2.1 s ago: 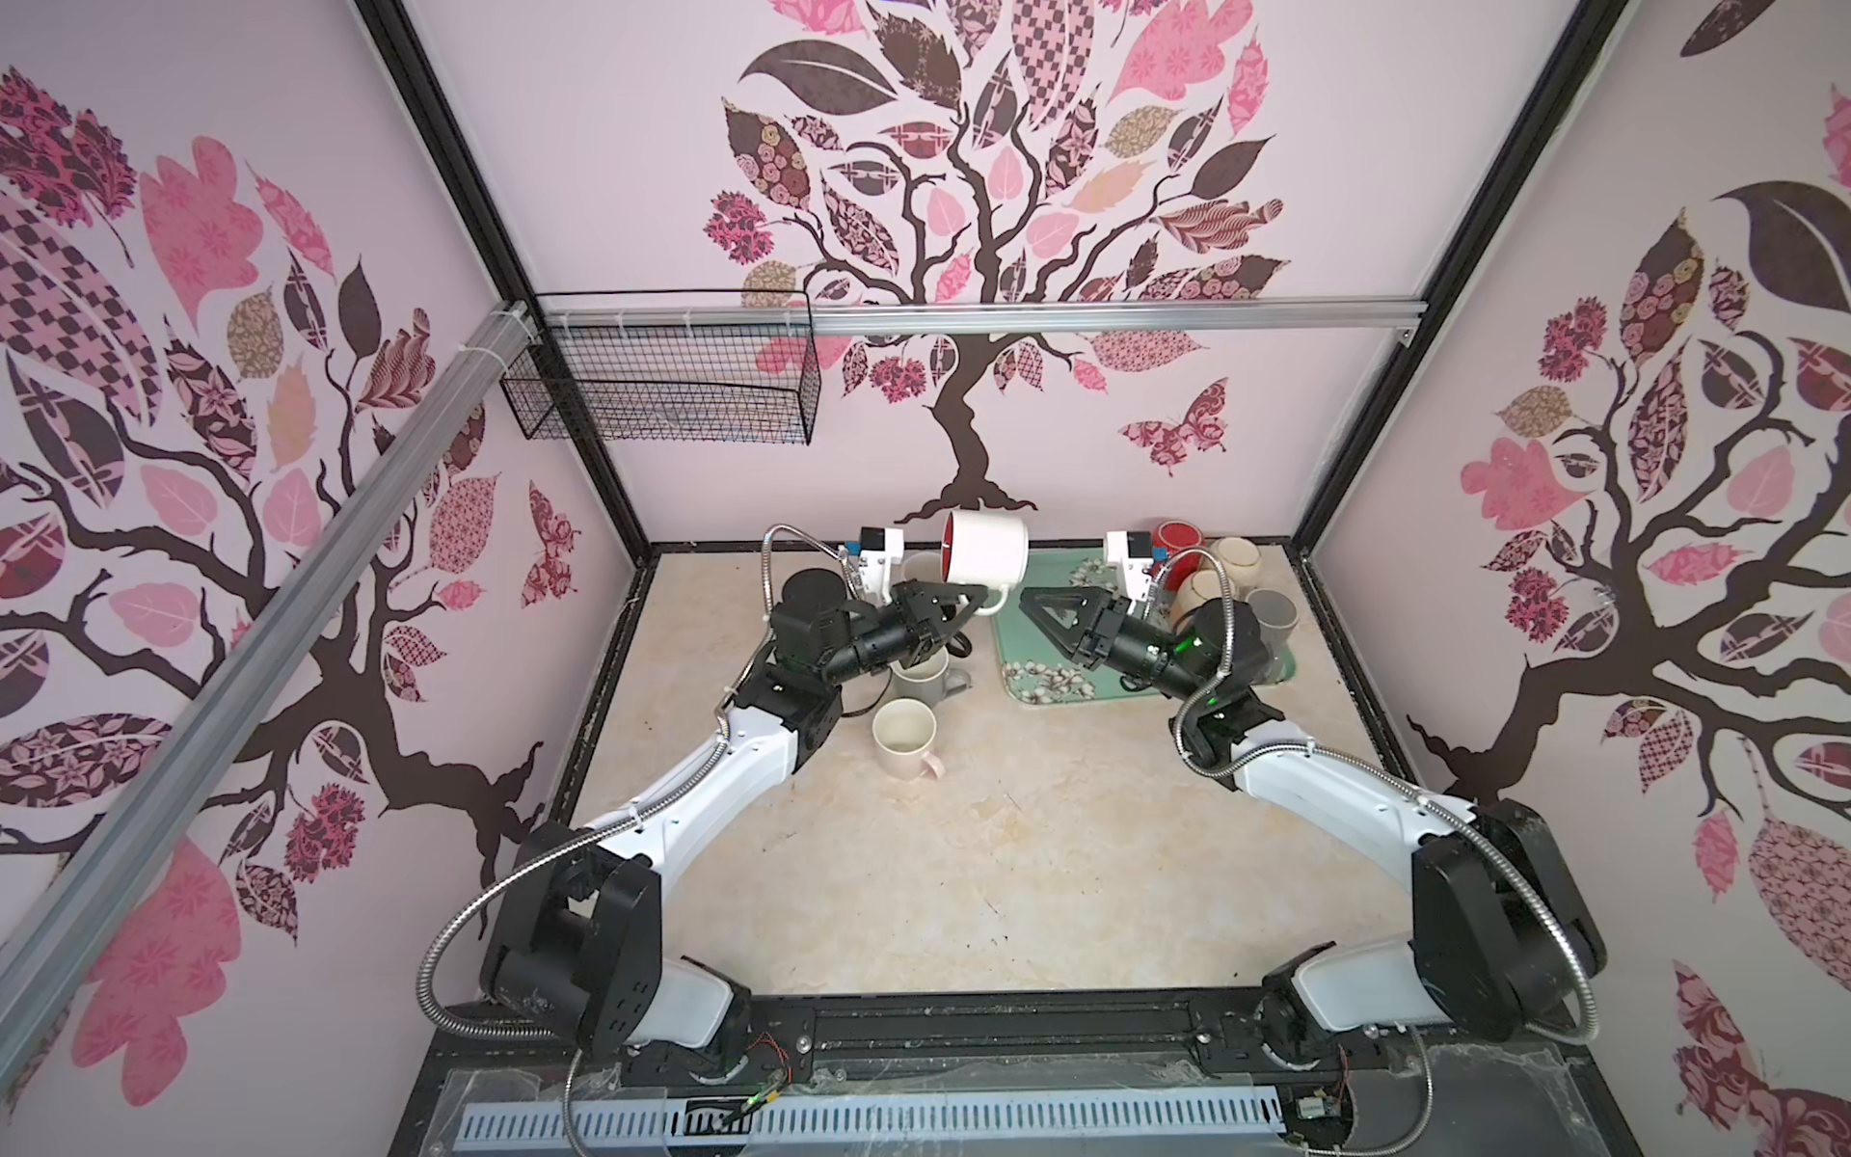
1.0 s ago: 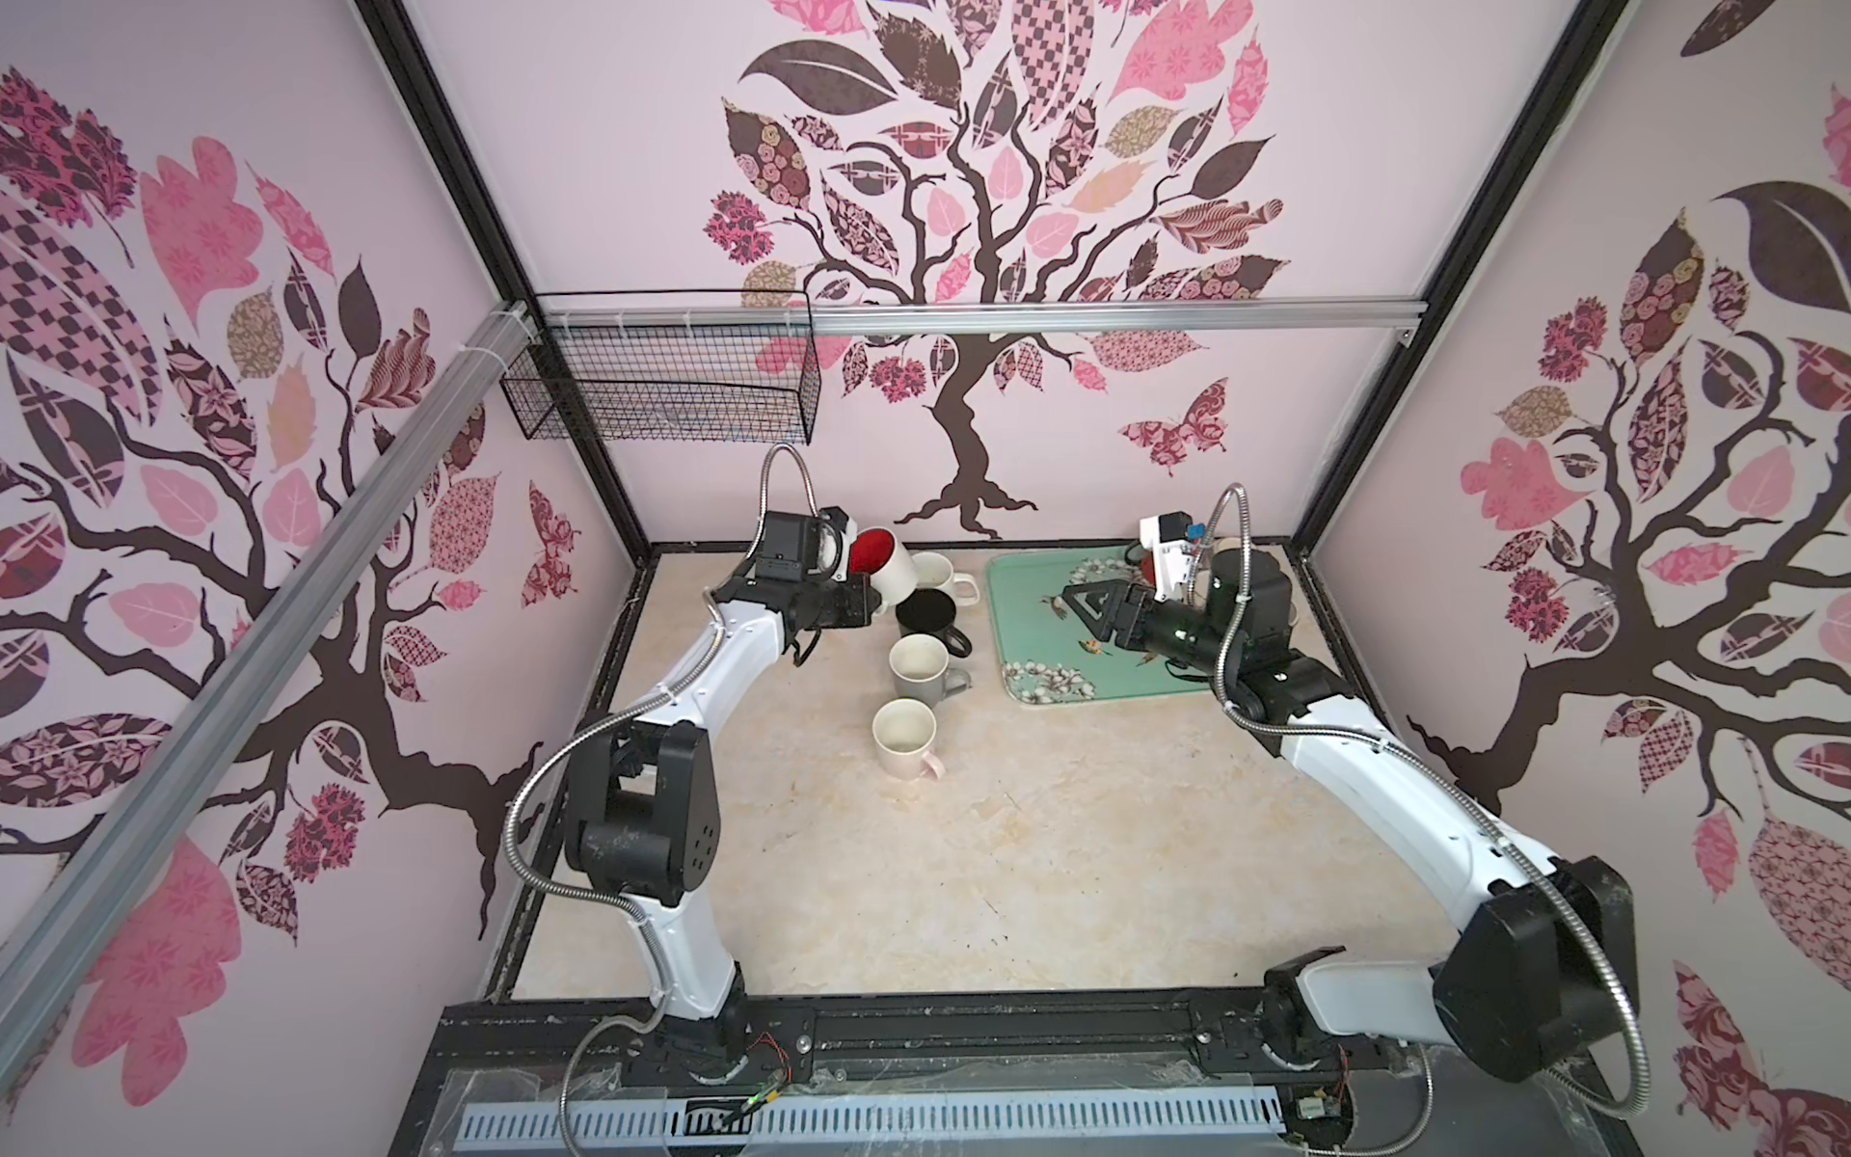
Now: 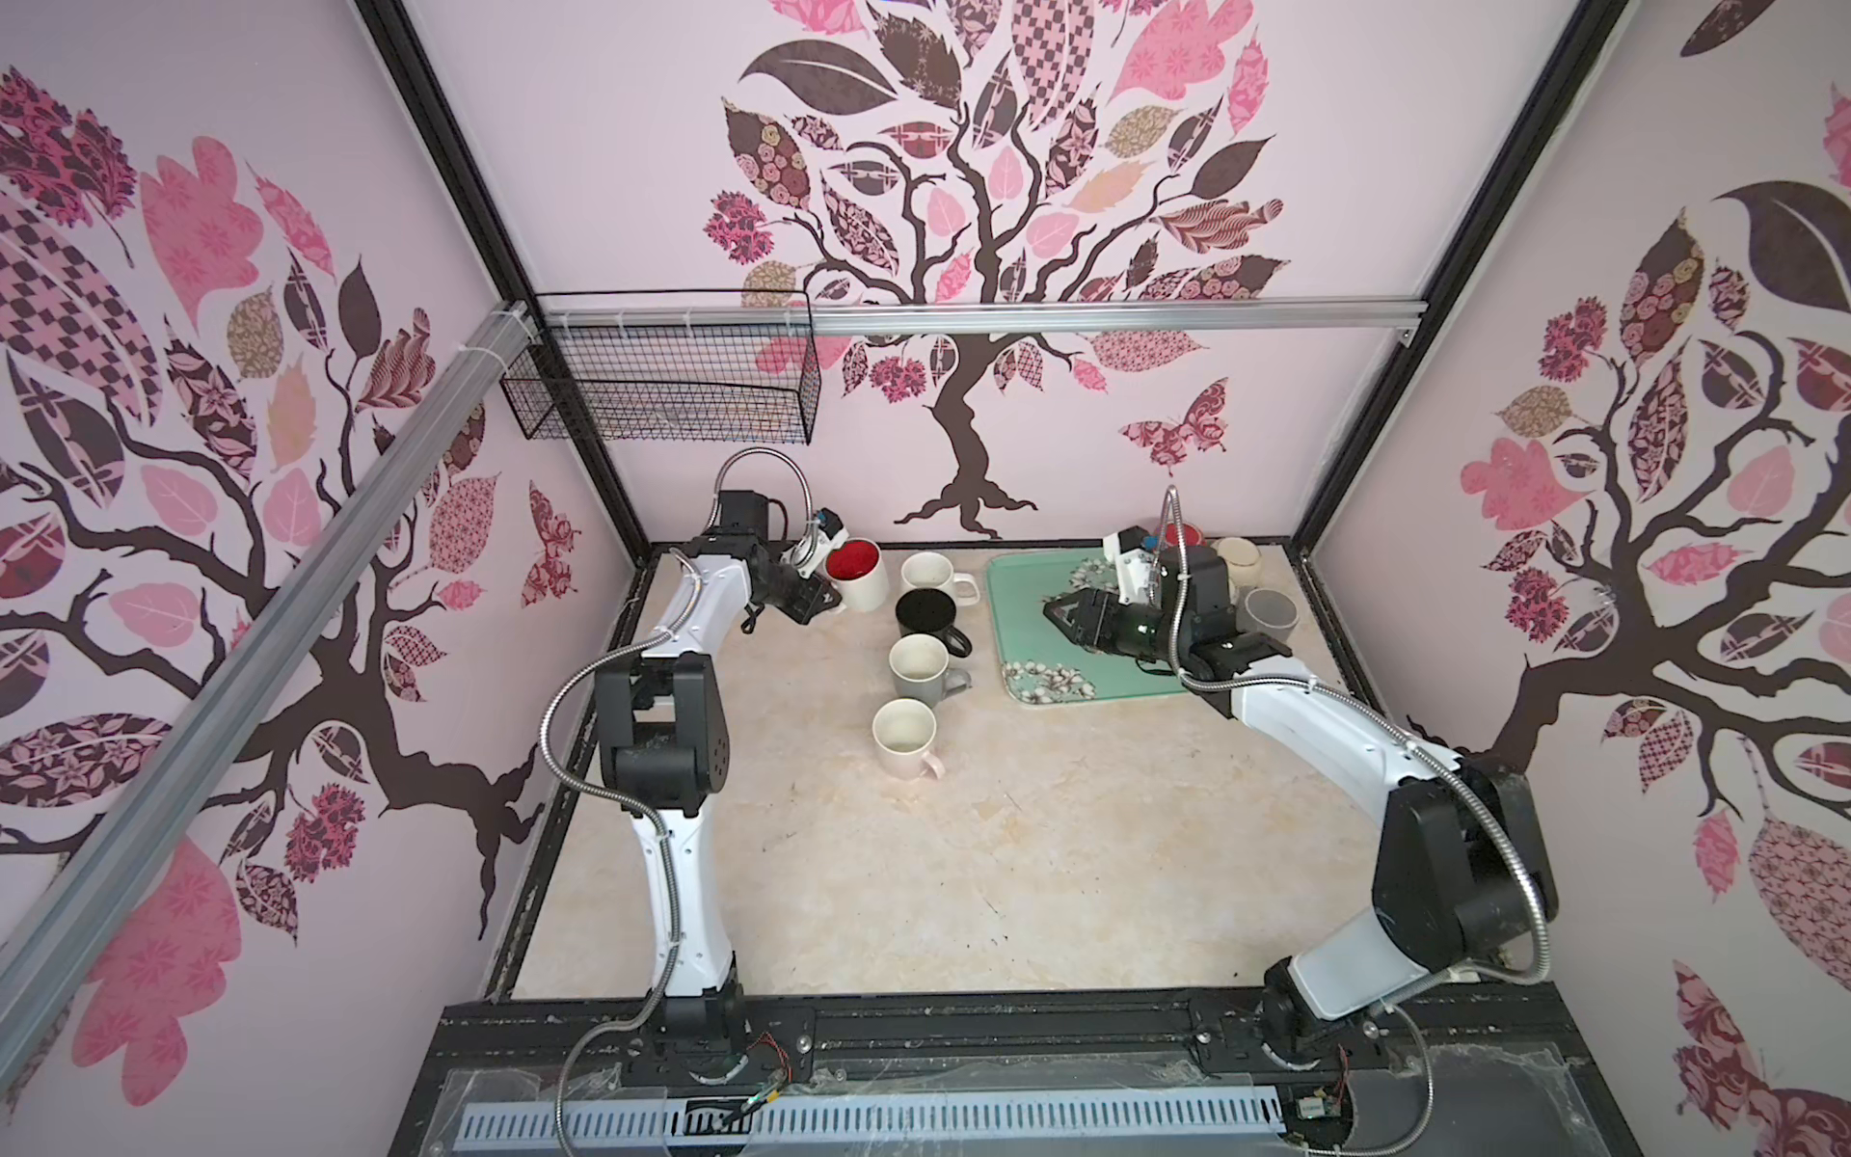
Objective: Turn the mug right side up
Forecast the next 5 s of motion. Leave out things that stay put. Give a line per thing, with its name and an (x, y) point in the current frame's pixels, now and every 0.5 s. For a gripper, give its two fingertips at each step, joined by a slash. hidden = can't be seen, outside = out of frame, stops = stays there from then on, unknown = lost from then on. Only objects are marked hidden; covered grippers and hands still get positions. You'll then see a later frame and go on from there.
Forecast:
orange and cream mug: hidden (1200, 610) (1200, 610) (1200, 610) (1200, 610) (1200, 610) (1190, 611) (1176, 612) (1156, 618) (1125, 629) (1094, 640)
robot's left gripper: (827, 593)/(832, 597) (830, 607)/(834, 612) (827, 609)/(835, 622) (808, 597)/(837, 637) (790, 580)/(827, 622) (763, 554)/(809, 595) (769, 543)/(821, 578) (769, 538)/(827, 564) (843, 551)/(900, 568) (939, 608)/(994, 626) (945, 633)/(1000, 648)
robot's right gripper: (1044, 609)/(1067, 615) (1039, 607)/(1063, 613) (1037, 603)/(1060, 609) (1102, 568)/(1136, 572) (1174, 611)/(1210, 619) (1186, 616)/(1222, 623) (1185, 632)/(1216, 638) (1185, 641)/(1197, 642) (1124, 675)/(1136, 675) (1093, 697)/(1117, 695) (1090, 694)/(1119, 692)

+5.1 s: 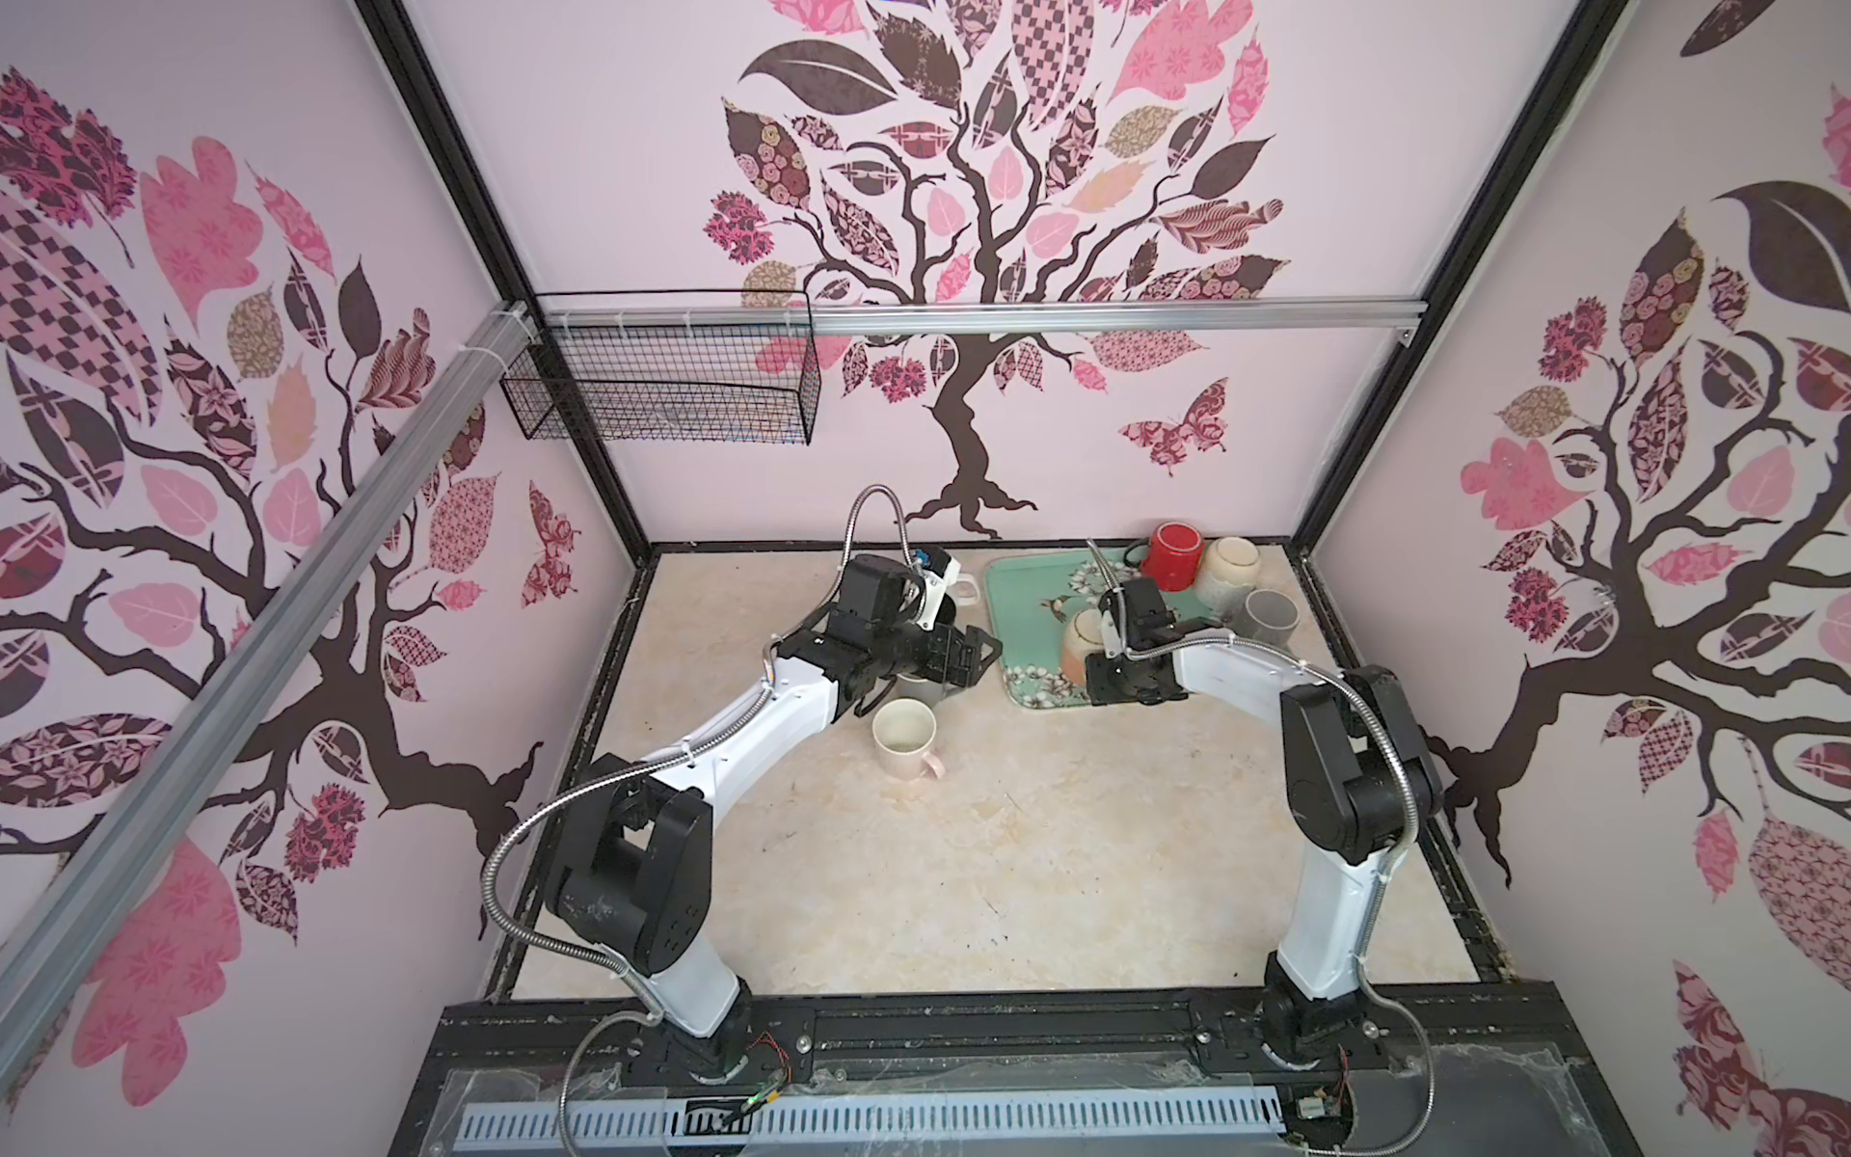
orange and cream mug: (1087, 642) (1090, 640) (1093, 639) (1086, 570) (1075, 518) (1068, 499) (1066, 498) (1064, 496) (1068, 495) (1068, 502) (1056, 513)
robot's left gripper: (944, 634)/(999, 650) (959, 652)/(1006, 665) (962, 654)/(1006, 666) (951, 619)/(998, 632) (983, 603)/(1009, 604) (1027, 586)/(1036, 582) (1038, 571)/(1043, 567) (1040, 558)/(1043, 552) (1044, 550)/(1046, 545) (1045, 554)/(1047, 550) (1044, 566)/(1046, 563)
robot's right gripper: (1089, 689)/(1118, 687) (1095, 682)/(1112, 681) (1100, 679)/(1112, 677) (1087, 608)/(1098, 608) (1058, 559)/(1062, 562) (1053, 545)/(1052, 548) (1053, 542)/(1052, 546) (1044, 545)/(1042, 549) (1047, 543)/(1045, 547) (1049, 548)/(1049, 552) (1037, 560)/(1040, 567)

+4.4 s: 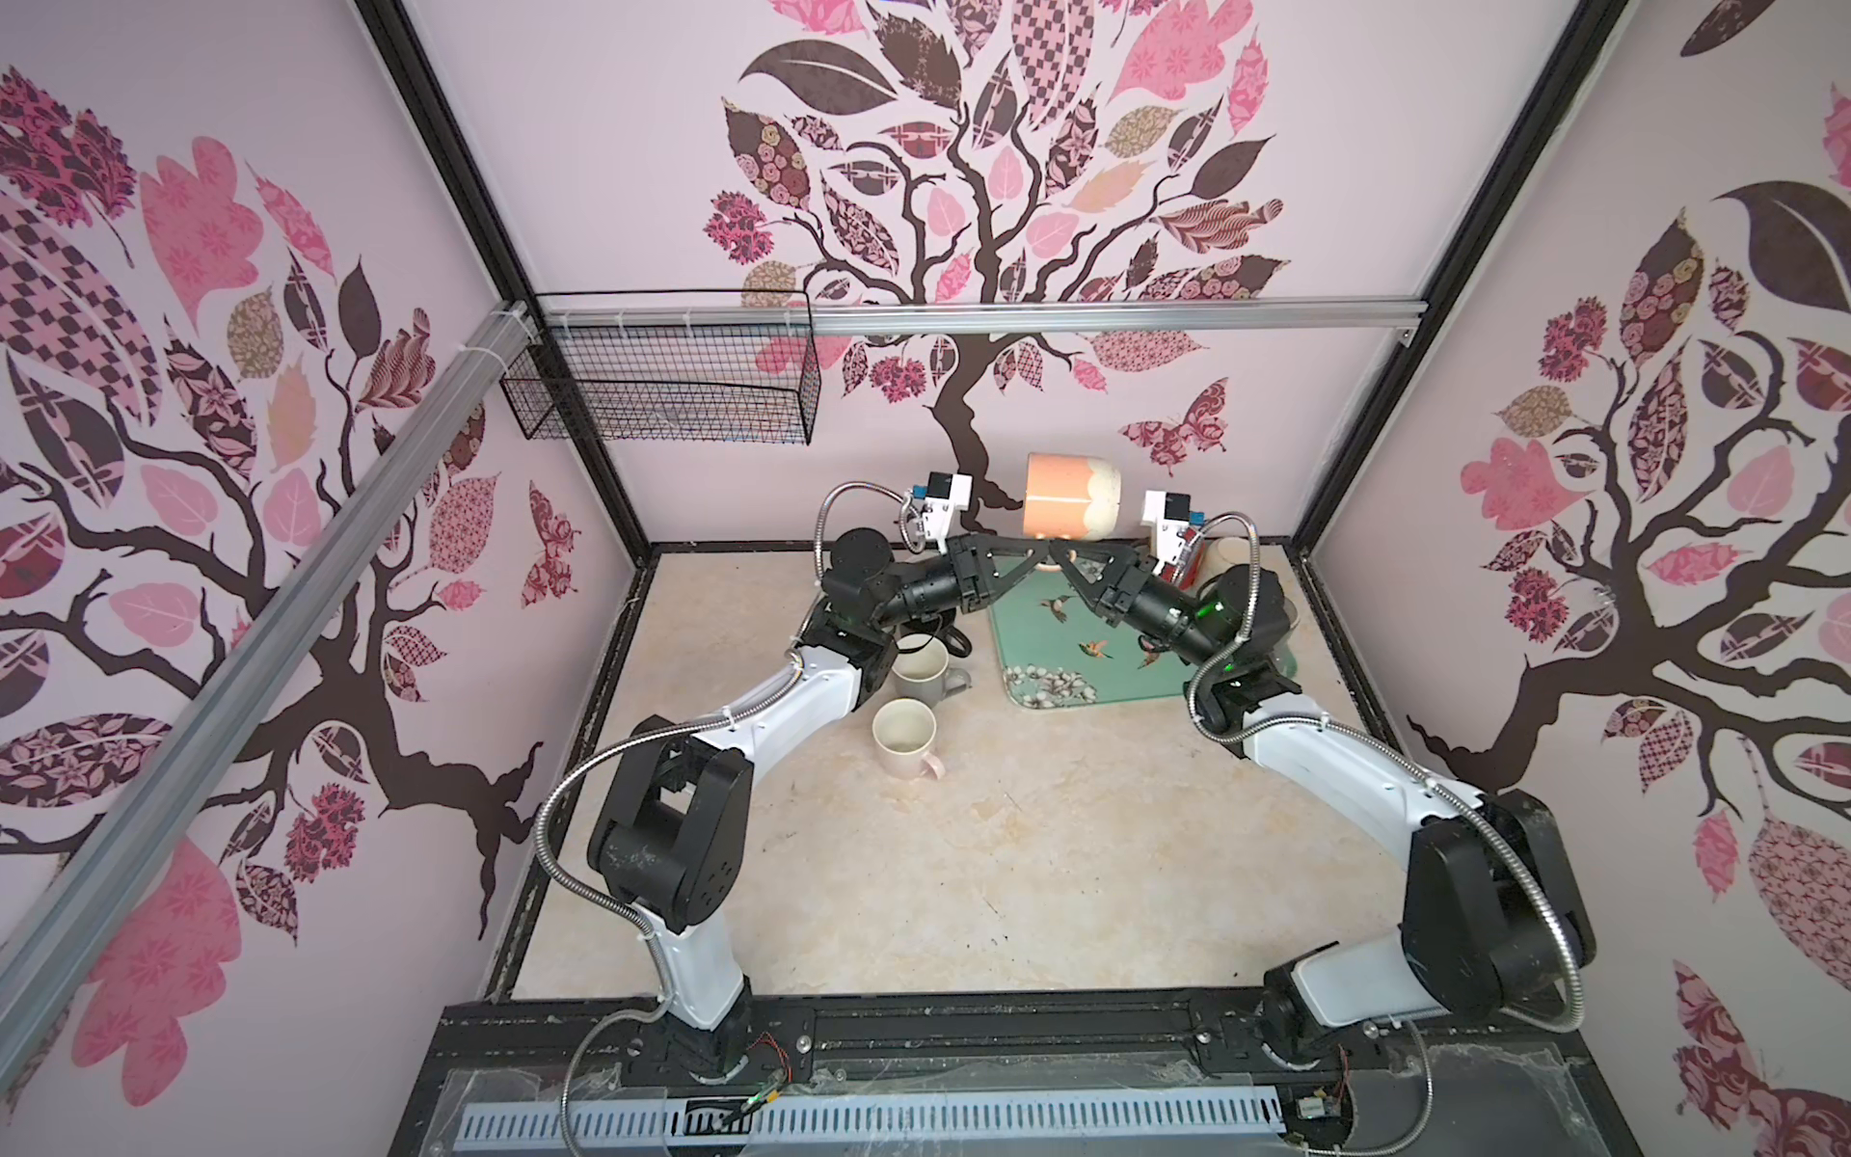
orange and cream mug: (1070, 500) (1058, 511) (1046, 522) (973, 541) (892, 562) (813, 584) (797, 638) (822, 663) (840, 669) (849, 655) (858, 641)
robot's left gripper: (1045, 553)/(1047, 549) (1043, 565)/(1045, 561) (1024, 567)/(1026, 564) (960, 576)/(962, 571) (830, 578)/(832, 572) (793, 619)/(799, 616) (773, 667)/(781, 668) (807, 699)/(815, 703) (802, 677)/(807, 684) (811, 661)/(814, 669) (818, 645)/(821, 653)
robot's right gripper: (1049, 547)/(1049, 551) (1039, 558)/(1042, 566) (1035, 572)/(1043, 581) (1033, 578)/(1044, 587) (1034, 578)/(1044, 586) (1037, 565)/(1047, 573) (1037, 582)/(1048, 590) (1038, 597)/(1050, 604) (1040, 596)/(1052, 604) (1105, 535)/(1133, 543) (1165, 558)/(1203, 569)

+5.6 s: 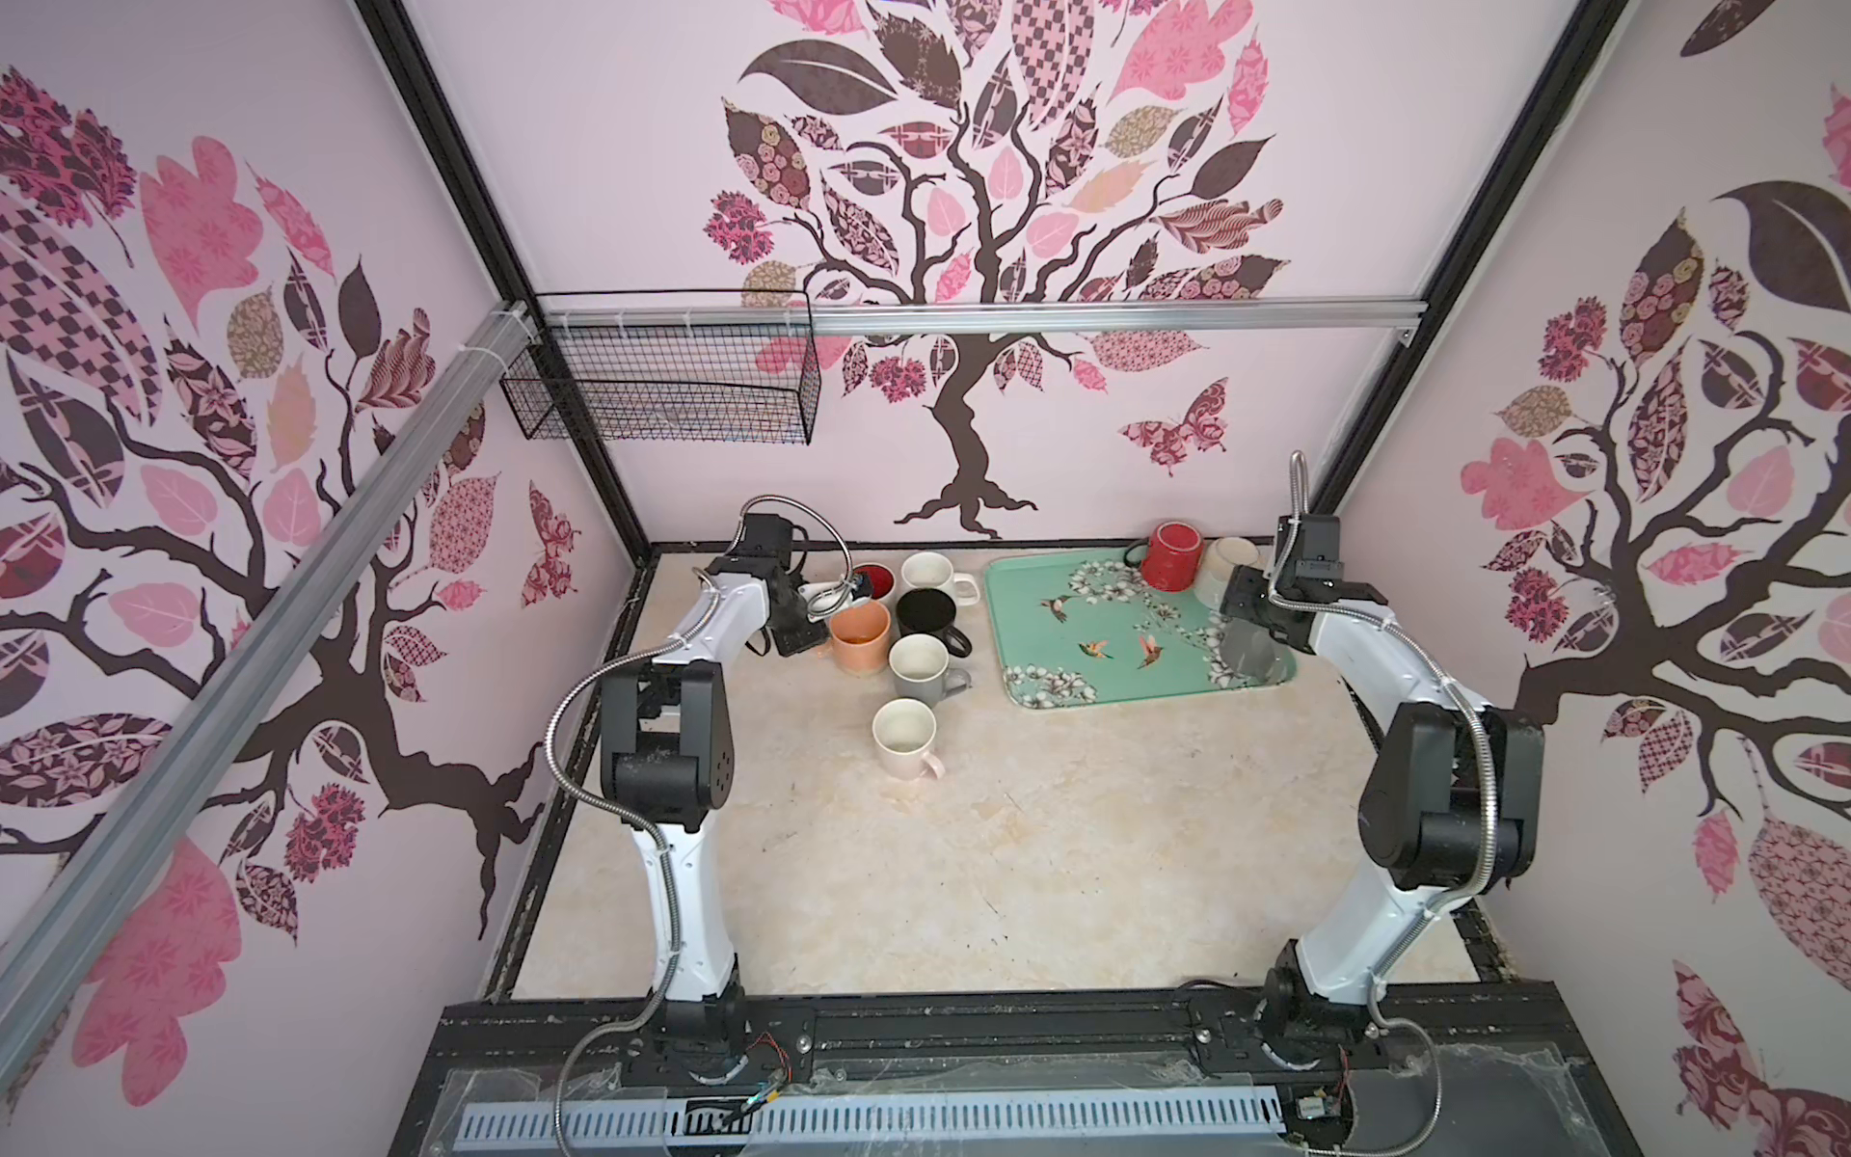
tall gray mug: (1258, 631) (1256, 631) (1249, 630) (1233, 627) (1178, 627) (1111, 630) (1111, 628) (1107, 621) (1099, 568) (1090, 515) (1043, 519)
robot's left gripper: (810, 615)/(819, 639) (807, 587)/(823, 622) (841, 567)/(862, 603) (937, 612)/(956, 642) (944, 619)/(967, 641) (992, 658)/(1015, 679) (991, 657)/(1015, 678) (991, 658)/(1015, 678) (962, 598)/(993, 615) (949, 589)/(973, 587) (1004, 586)/(1015, 580)
robot's right gripper: (1233, 592)/(1278, 606) (1265, 623)/(1311, 636) (1255, 649)/(1284, 656) (1252, 648)/(1263, 650) (1161, 647)/(1171, 647) (1116, 671)/(1139, 668) (1116, 654)/(1132, 652) (1120, 659)/(1130, 658) (1118, 616)/(1127, 616) (1074, 552)/(1077, 555) (1029, 565)/(1030, 567)

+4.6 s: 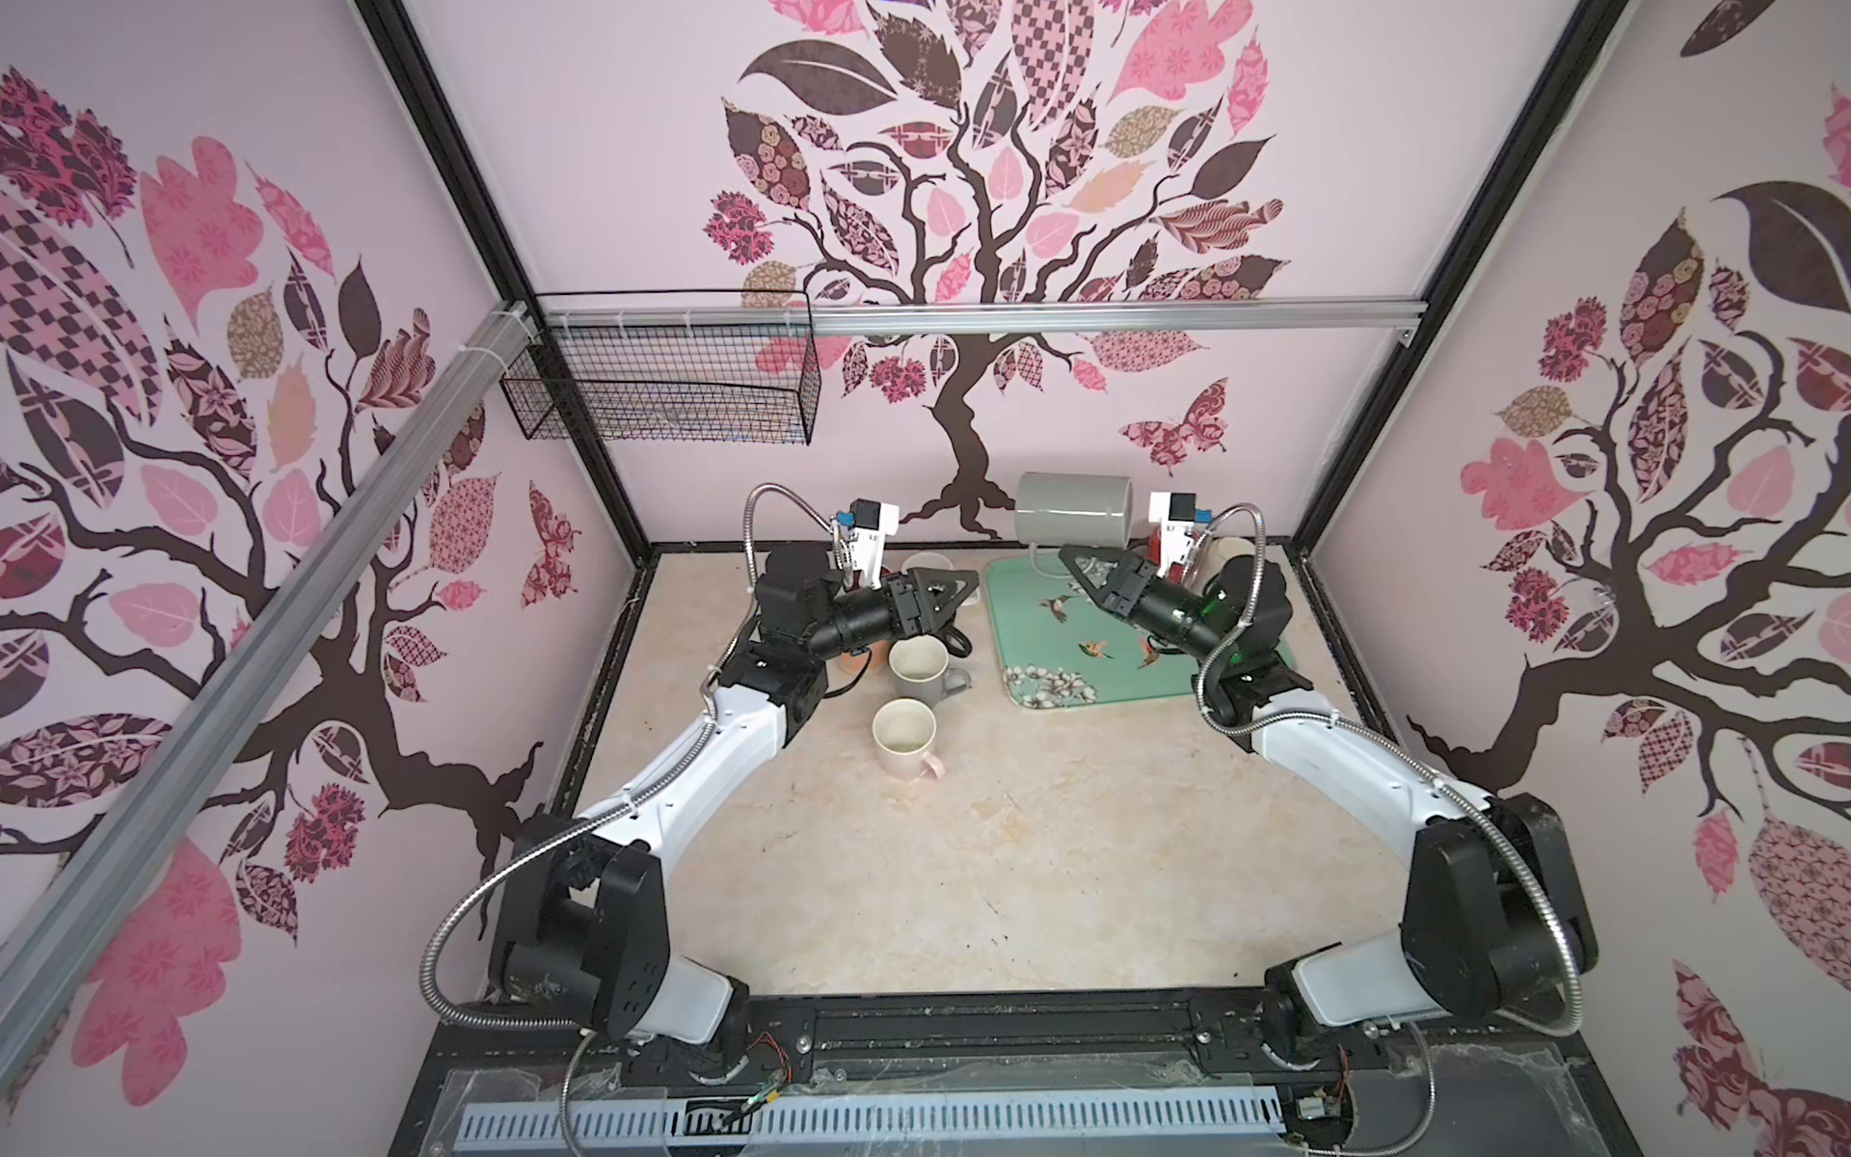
tall gray mug: (1073, 512) (1035, 521) (1038, 518) (1009, 530) (928, 568) (827, 622) (821, 677) (836, 703) (844, 692) (852, 682) (853, 680)
robot's left gripper: (957, 584)/(977, 581) (1014, 584)/(1022, 579) (1018, 571)/(1018, 570) (989, 580)/(992, 581) (874, 604)/(878, 605) (797, 653)/(802, 656) (787, 695)/(792, 699) (799, 709)/(802, 715) (811, 696)/(813, 702) (810, 663)/(819, 682) (804, 632)/(818, 659)
robot's right gripper: (1061, 551)/(1063, 553) (1029, 563)/(1030, 565) (1027, 564)/(1028, 566) (1035, 575)/(1042, 577) (1044, 586)/(1056, 587) (1042, 599)/(1057, 600) (1050, 619)/(1067, 621) (1057, 620)/(1075, 624) (1057, 623)/(1075, 629) (1055, 624)/(1072, 629) (1054, 602)/(1076, 608)

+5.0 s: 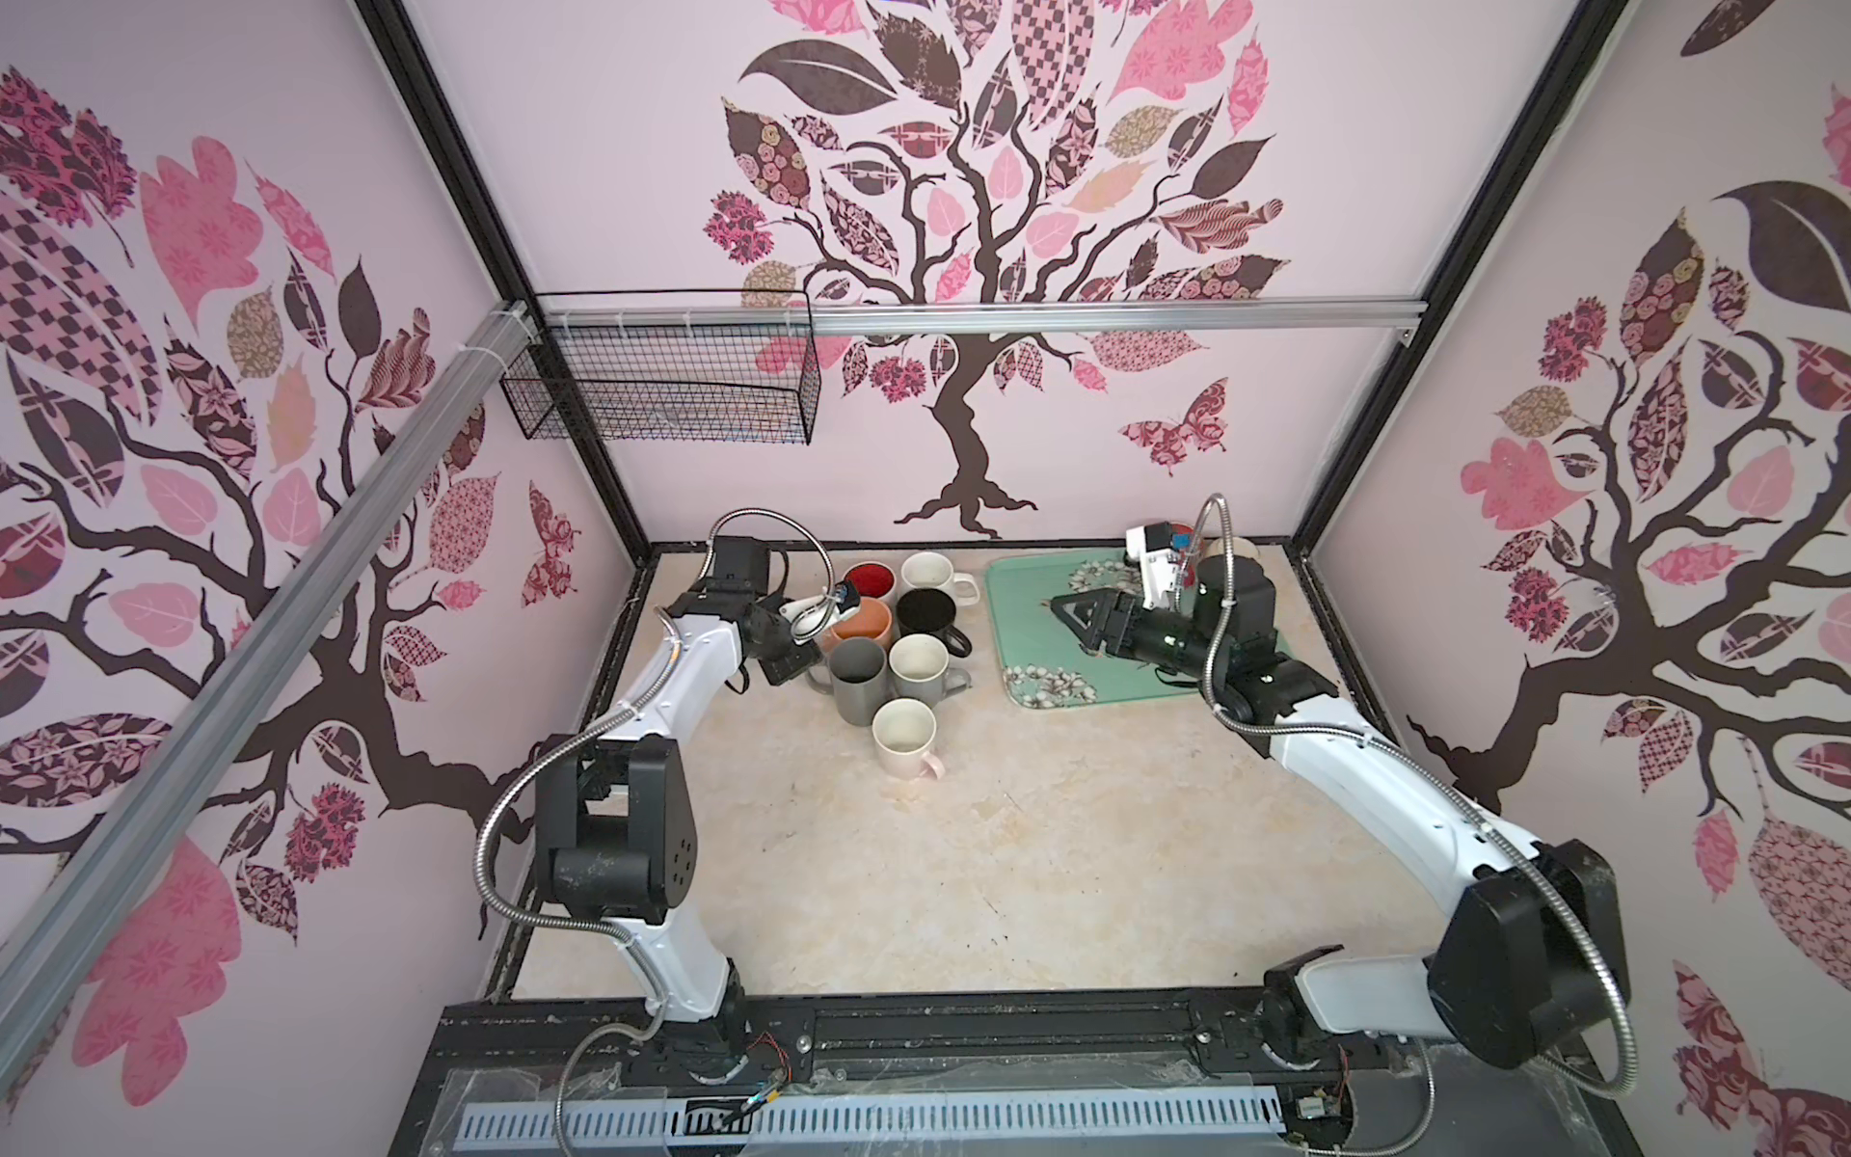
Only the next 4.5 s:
red mug with black handle: (1168, 558) (1168, 558) (1168, 558) (1168, 558) (1168, 558) (1155, 565) (1104, 603) (1080, 620) stops
robot's left gripper: (804, 632)/(818, 659) (818, 548)/(850, 581) (963, 565)/(989, 587) (986, 586)/(1008, 604) (992, 587)/(1013, 605) (994, 588)/(1014, 605) (994, 587)/(1013, 606) (1007, 626)/(1018, 663) (1014, 596)/(1022, 639) (1021, 596)/(1027, 640)
robot's right gripper: (1054, 602)/(1076, 608) (1111, 534)/(1149, 542) (1151, 498)/(1186, 511) (1151, 504)/(1183, 515) (1165, 504)/(1197, 516) (1152, 512)/(1176, 520) (1105, 561)/(1130, 566) (1088, 607)/(1116, 612) (1075, 573)/(1100, 580) (1052, 592)/(1071, 593)

